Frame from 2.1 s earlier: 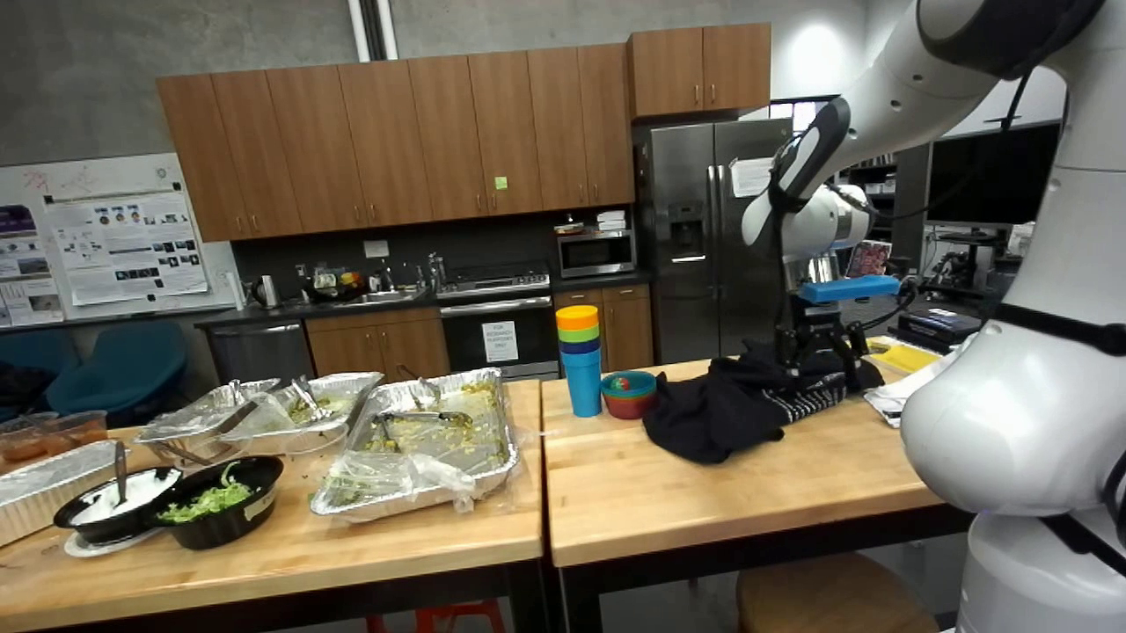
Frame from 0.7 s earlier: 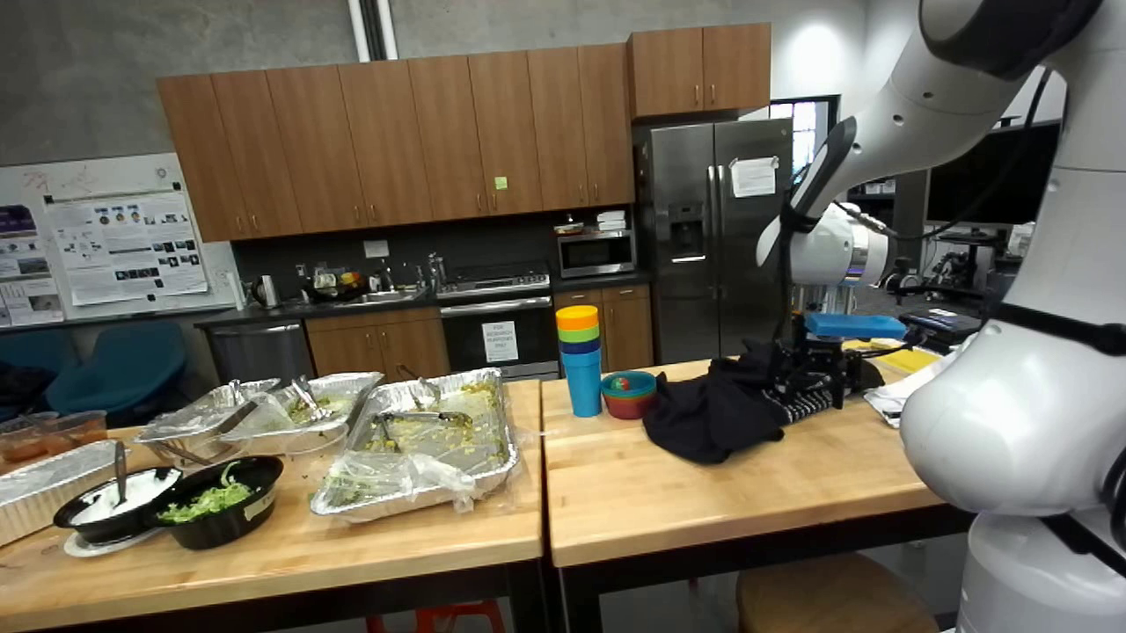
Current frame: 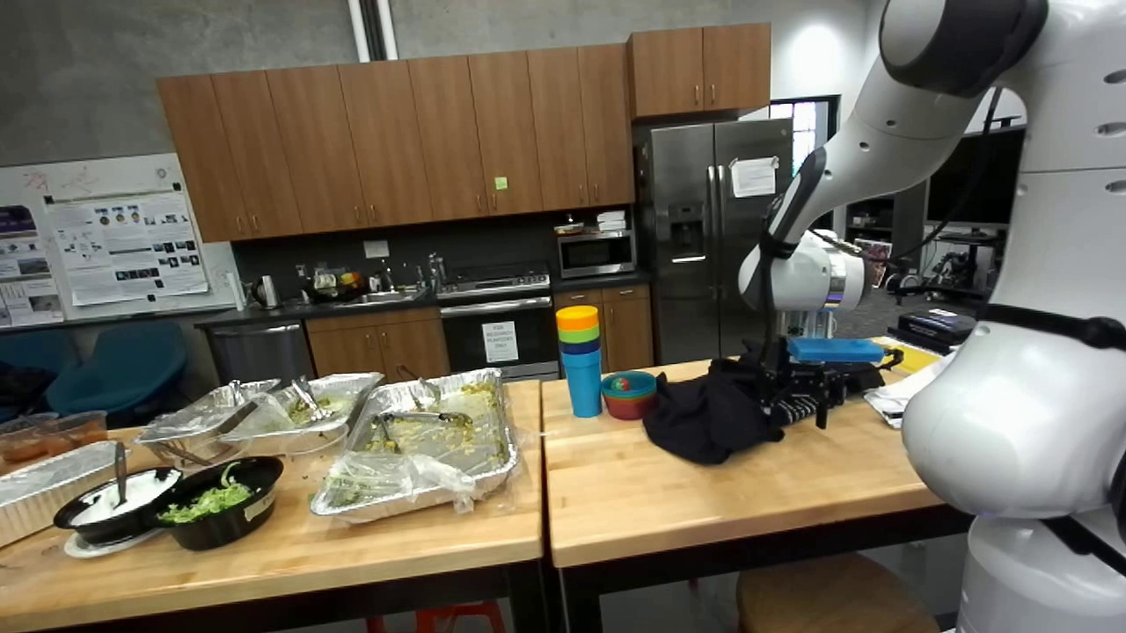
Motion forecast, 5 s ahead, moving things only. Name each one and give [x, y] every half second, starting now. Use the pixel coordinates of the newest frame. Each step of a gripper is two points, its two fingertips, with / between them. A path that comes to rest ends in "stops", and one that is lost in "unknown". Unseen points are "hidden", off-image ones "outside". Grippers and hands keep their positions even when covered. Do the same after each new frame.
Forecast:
gripper: [818, 429]/[771, 428] [803, 434]/[774, 434] [784, 435]/[783, 435] [789, 431]/[776, 431] [796, 423]/[761, 421] [794, 419]/[749, 417] [790, 430]/[752, 429] [776, 435]/[764, 434] [767, 432]/[764, 432] [755, 410]/[752, 410] [760, 404]/[757, 405]

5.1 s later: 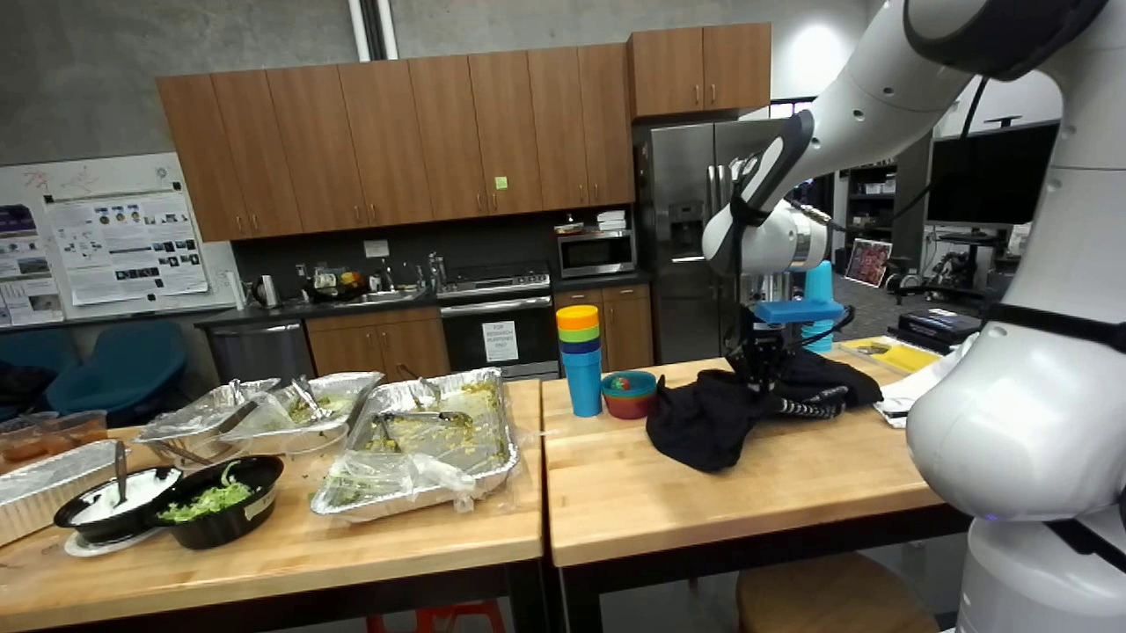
gripper: [762, 405]/[759, 406] [778, 412]/[767, 415] [779, 416]/[772, 417] [803, 418]/[776, 425] [818, 420]/[774, 429] [818, 427]/[773, 436] [814, 432]/[772, 440] [796, 444]/[778, 445] [781, 442]/[780, 442] [771, 424]/[770, 424] [736, 392]/[735, 392]

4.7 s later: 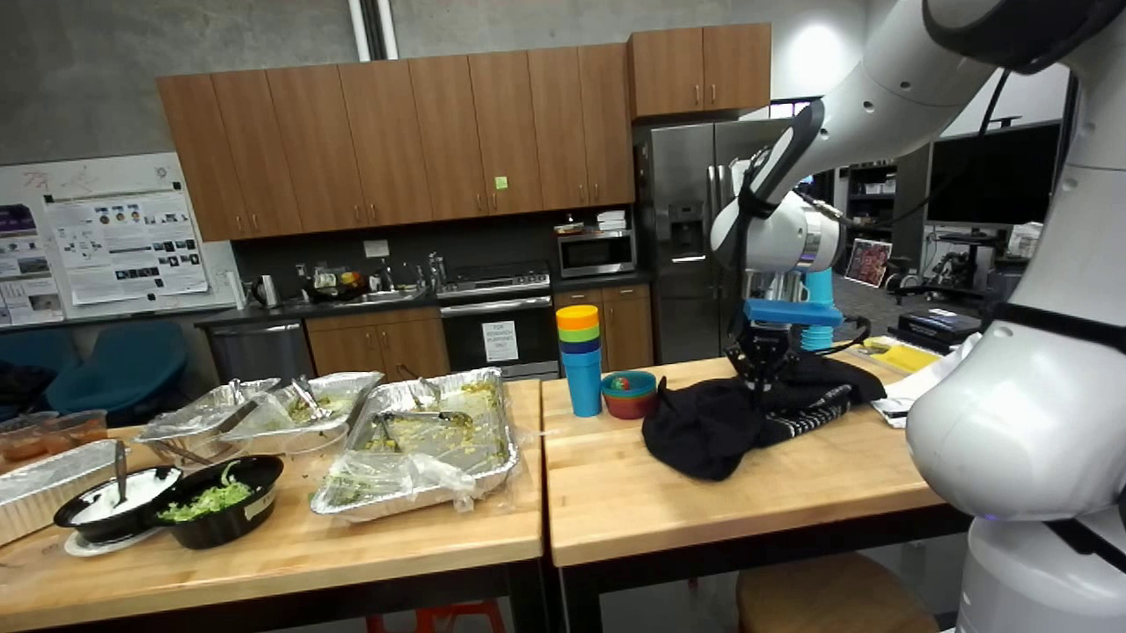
gripper: [756, 406]/[755, 406] [720, 383]/[719, 383] [685, 361]/[684, 361] [654, 367]/[654, 366] [653, 379]/[652, 379] [671, 392]/[655, 395] [700, 373]/[664, 385] [735, 377]/[693, 393] [758, 418]/[716, 435] [747, 426]/[706, 443] [752, 431]/[708, 443]

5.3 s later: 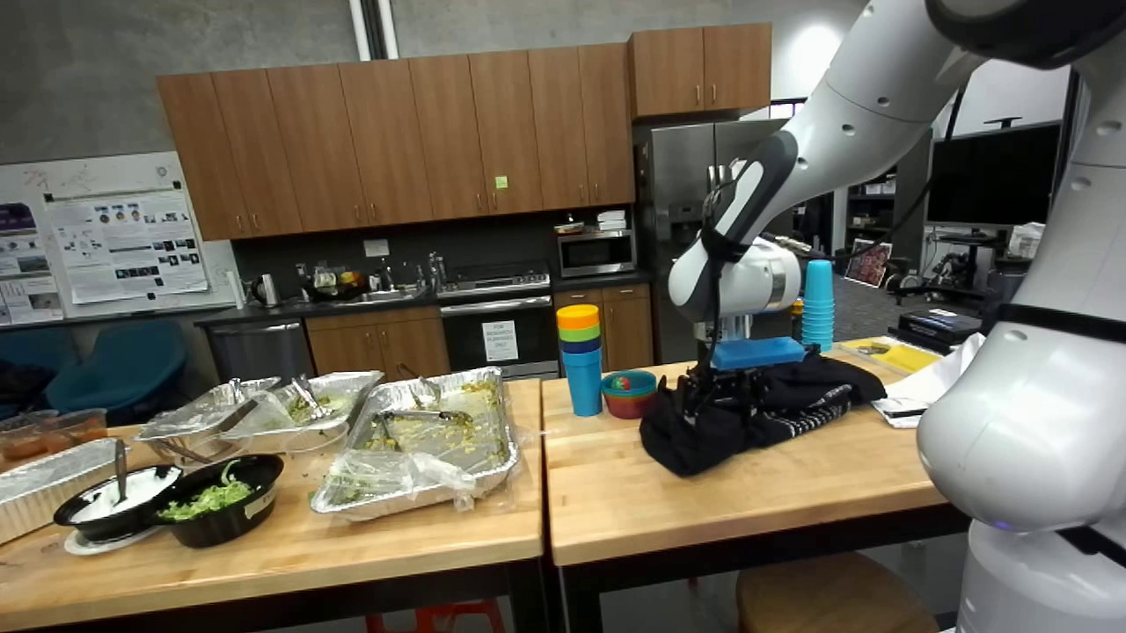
gripper: [743, 431]/[697, 438] [728, 428]/[683, 435] [714, 430]/[671, 438] [713, 450]/[673, 463] [687, 458]/[671, 464] [701, 445]/[669, 459] [705, 441]/[666, 463] [694, 453]/[667, 468] [683, 457]/[678, 460] [672, 441]/[668, 443] [689, 395]/[685, 396]

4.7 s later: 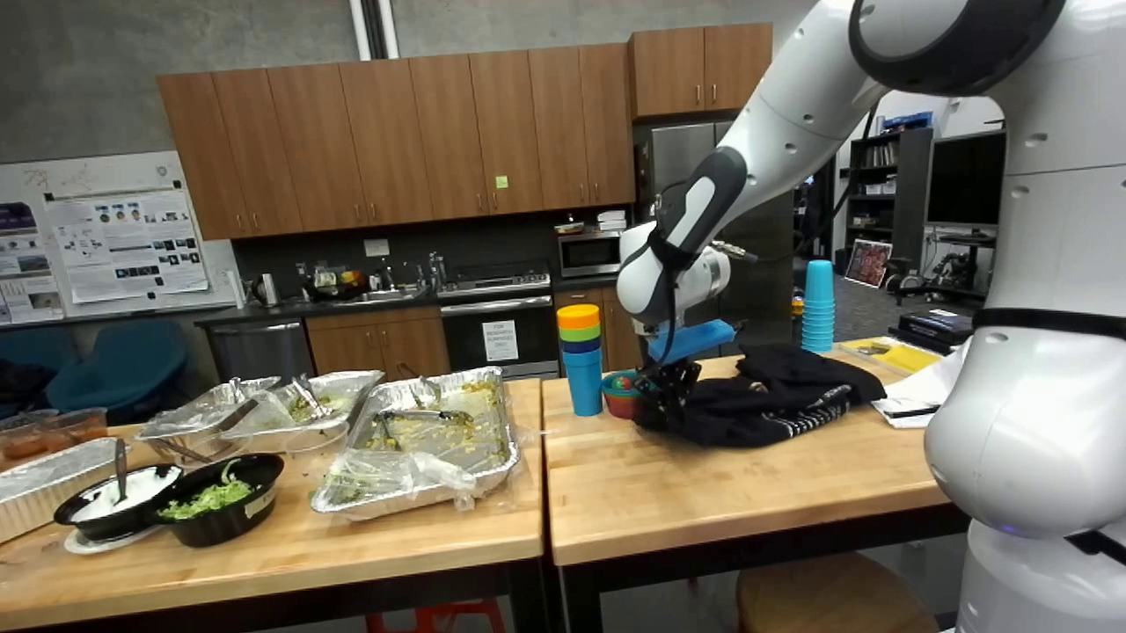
black sweatshirt with white lettering: [755, 397] [761, 391] [767, 380] [778, 375] [790, 372] [799, 372] stops
gripper: [677, 420]/[672, 422] [707, 375]/[703, 376] [758, 342]/[753, 343] [798, 327]/[793, 327] [830, 329]/[825, 329] [856, 335]/[851, 336] [864, 360]/[859, 360] [875, 381]/[861, 383] [853, 350]/[820, 357] [829, 322]/[790, 331] [869, 310]/[833, 330]

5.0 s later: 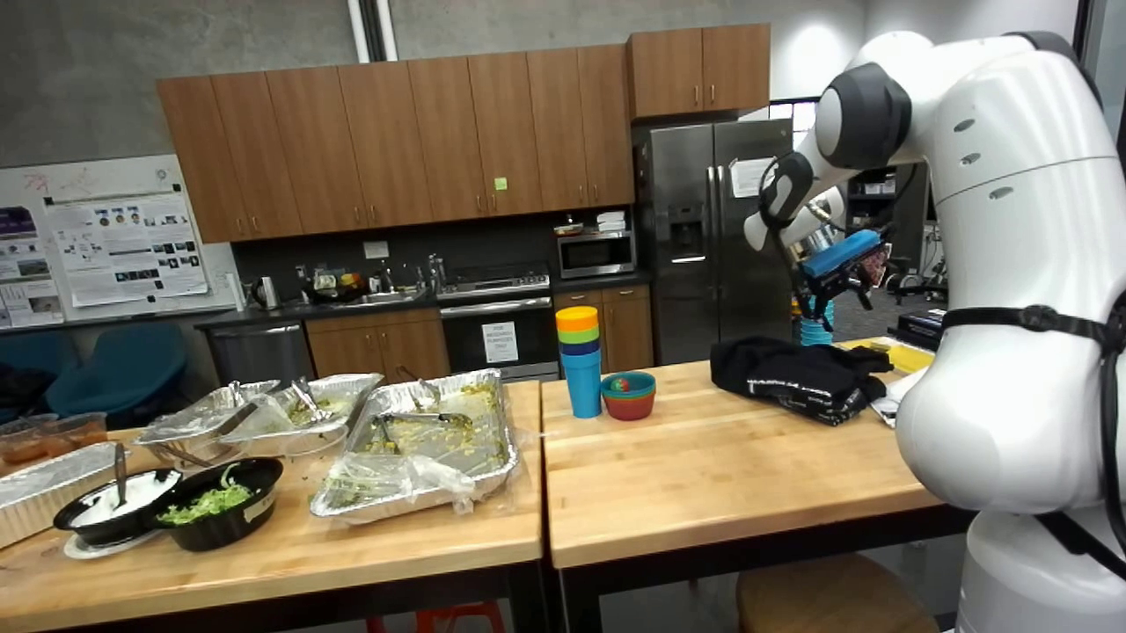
gripper: [869, 310]/[833, 330] [877, 306]/[843, 330] [879, 311]/[846, 336] [874, 331]/[842, 350] [850, 330]/[827, 345] [861, 352]/[835, 363] [860, 358]/[837, 366] [854, 360]/[829, 367] [846, 369]/[825, 373] [838, 369]/[831, 370] [833, 363]/[830, 363]

